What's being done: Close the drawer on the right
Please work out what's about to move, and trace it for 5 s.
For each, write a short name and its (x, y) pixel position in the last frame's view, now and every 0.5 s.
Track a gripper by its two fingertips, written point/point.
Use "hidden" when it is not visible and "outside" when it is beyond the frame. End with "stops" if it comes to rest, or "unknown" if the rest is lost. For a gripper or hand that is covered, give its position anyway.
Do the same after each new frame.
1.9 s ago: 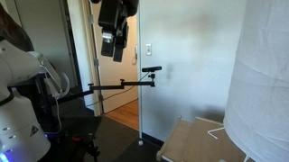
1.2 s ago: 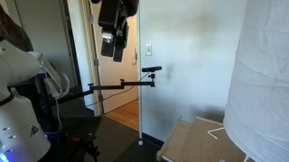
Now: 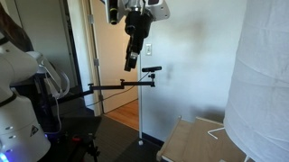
gripper: (132, 68)/(128, 71) (144, 68)/(135, 72) (147, 54)/(137, 60) (161, 53)/(145, 58) (185, 49)/(166, 57) (186, 48)/(168, 57) (182, 60)/(165, 64) (181, 72)/(164, 71) (180, 73)/(163, 73) (180, 74)/(163, 73) (181, 81)/(164, 80)

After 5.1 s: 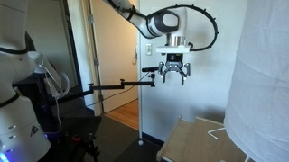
gripper: (182, 85)/(165, 83) (181, 95)/(164, 92) (181, 95)/(164, 91) (180, 97)/(163, 94) (176, 102)/(159, 99) (176, 102)/(160, 100) (178, 105)/(163, 102) (178, 107)/(163, 102) (178, 106)/(164, 102) (177, 108)/(163, 103) (175, 116)/(161, 111)

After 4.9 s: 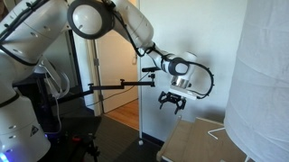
light wooden drawer: (182, 141) (182, 141) (182, 141) (182, 141) (182, 141) (181, 141) (178, 140) (174, 139) stops
gripper: (175, 114)/(161, 109) (176, 123)/(163, 118) (178, 129)/(164, 123) (178, 129)/(165, 123) (176, 130)/(163, 125) (171, 136)/(158, 131) (166, 136)/(153, 132) (166, 136)/(153, 132) (166, 136)/(153, 132) (167, 132)/(154, 129) (168, 127)/(154, 125)

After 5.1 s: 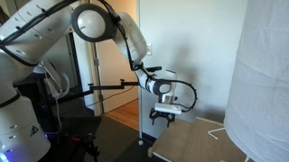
light wooden drawer: (174, 139) (174, 139) (174, 139) (174, 139) (174, 139) (174, 139) (174, 139) (174, 139) (174, 139) (176, 140) (183, 141)
gripper: (167, 127)/(154, 125) (165, 124)/(152, 123) (162, 124)/(148, 122) (158, 128)/(143, 126) (154, 132)/(140, 130) (153, 136)/(140, 133) (153, 137)/(140, 134) (153, 137)/(140, 134) (154, 137)/(140, 134) (157, 138)/(144, 136) (165, 141)/(150, 139)

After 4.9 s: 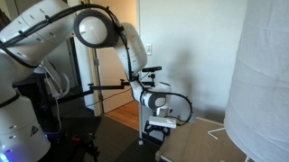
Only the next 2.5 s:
light wooden drawer: (181, 141) (188, 143) (196, 145) (201, 146) stops
gripper: (163, 140)/(149, 138) (168, 142)/(154, 140) (175, 144)/(160, 142) (181, 145)/(166, 142) (180, 145)/(165, 143) unknown

